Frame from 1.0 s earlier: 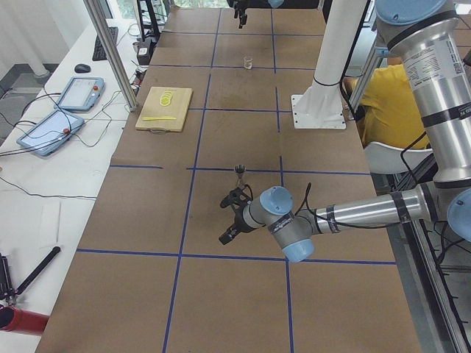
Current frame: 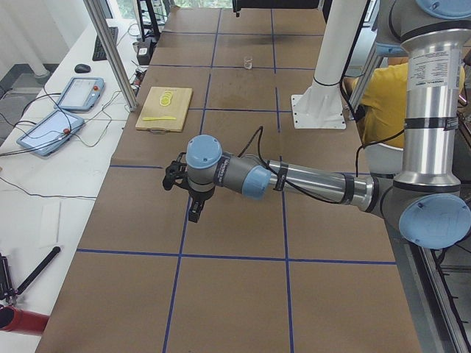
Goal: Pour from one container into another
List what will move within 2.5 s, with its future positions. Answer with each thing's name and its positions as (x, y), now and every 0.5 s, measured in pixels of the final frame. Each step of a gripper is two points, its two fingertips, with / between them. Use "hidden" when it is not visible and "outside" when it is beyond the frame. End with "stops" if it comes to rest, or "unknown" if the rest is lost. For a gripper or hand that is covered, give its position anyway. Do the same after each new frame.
robot's left gripper: (196, 219)/(205, 196) (198, 246)/(211, 224) (209, 247)/(219, 224) (213, 250)/(221, 226) stops

